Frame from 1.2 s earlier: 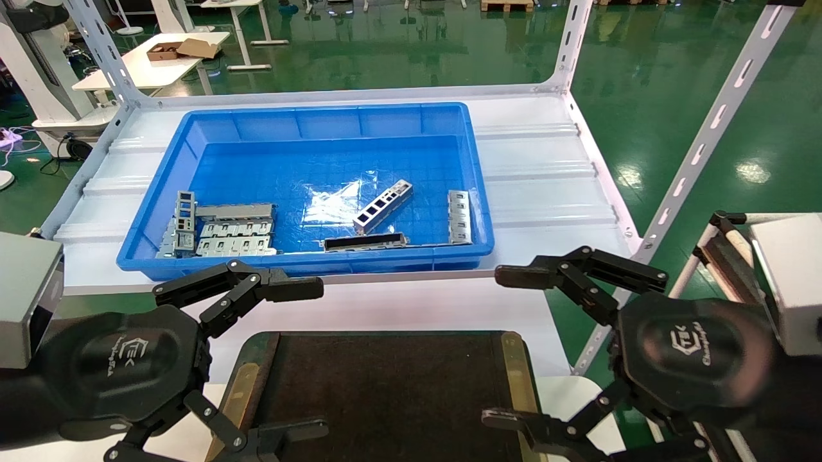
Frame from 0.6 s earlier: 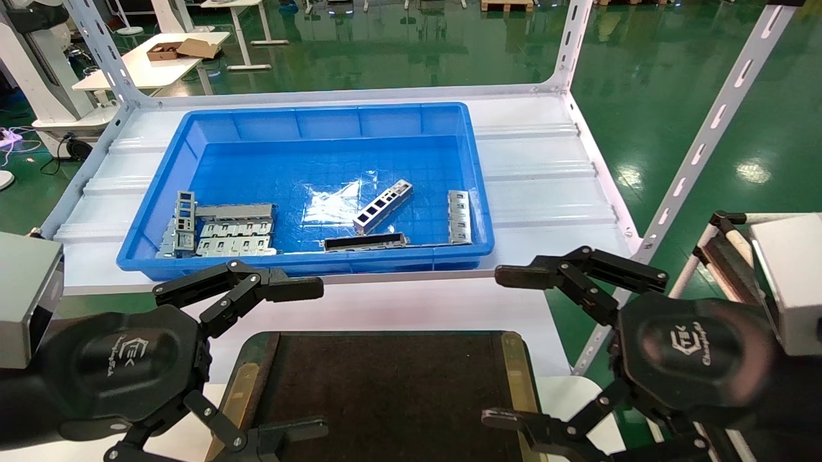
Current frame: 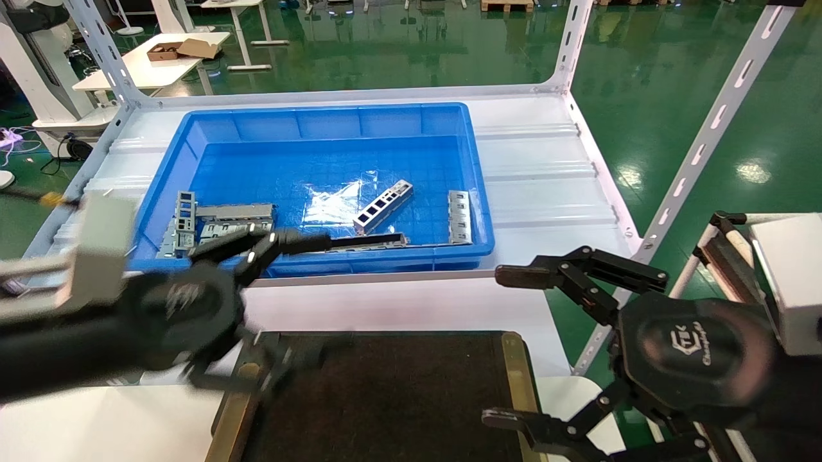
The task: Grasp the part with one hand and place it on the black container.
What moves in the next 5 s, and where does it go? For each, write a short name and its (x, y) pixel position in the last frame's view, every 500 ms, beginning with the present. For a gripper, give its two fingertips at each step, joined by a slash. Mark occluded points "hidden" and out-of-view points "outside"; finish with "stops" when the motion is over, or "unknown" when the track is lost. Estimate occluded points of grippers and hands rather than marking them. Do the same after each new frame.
silver slotted metal bracket: (383, 207) (383, 207) (383, 207) (383, 207) (383, 207) (392, 188) (431, 271) (461, 369) (429, 404) (410, 367) (413, 371)
robot's left gripper: (341, 329)/(322, 251) (375, 220)/(340, 183) (402, 204)/(367, 179) (401, 211)/(369, 189) (390, 213)/(369, 199) (390, 197)/(381, 191) (424, 178)/(417, 172) (469, 357)/(463, 346) (426, 393)/(418, 389) (414, 368)/(406, 368) (415, 371)/(407, 372)
robot's right gripper: (494, 416)/(495, 272) (494, 416)/(495, 272) (494, 416)/(495, 272) (487, 406)/(489, 278) (473, 375)/(475, 299) (467, 346)/(468, 322) (466, 337)/(467, 330) stops

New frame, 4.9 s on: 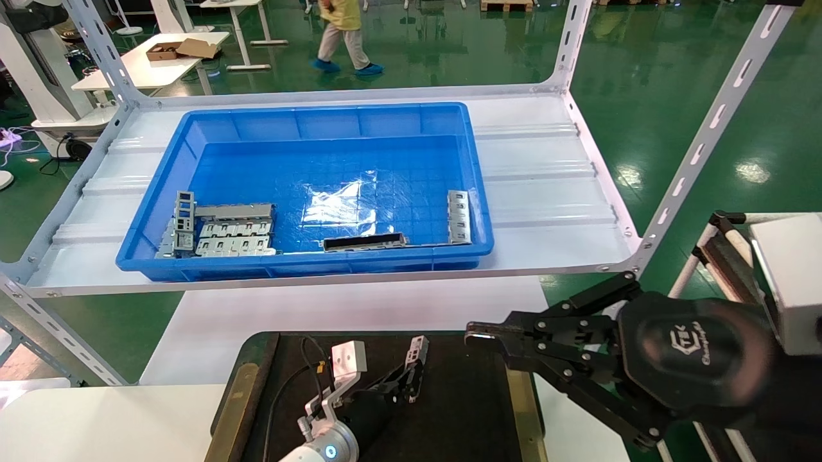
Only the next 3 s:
robot's left gripper: (415, 369)/(407, 370) (412, 378)/(404, 379) (417, 373)/(405, 374) (414, 368)/(391, 365) (391, 397)/(357, 377) (386, 408)/(357, 361) (369, 404)/(348, 331)
robot's right gripper: (466, 337)/(466, 330) (466, 337)/(466, 330) (466, 342)/(467, 326) (471, 367)/(473, 304) (484, 401)/(486, 281) (494, 415)/(494, 273) (494, 416)/(495, 272)

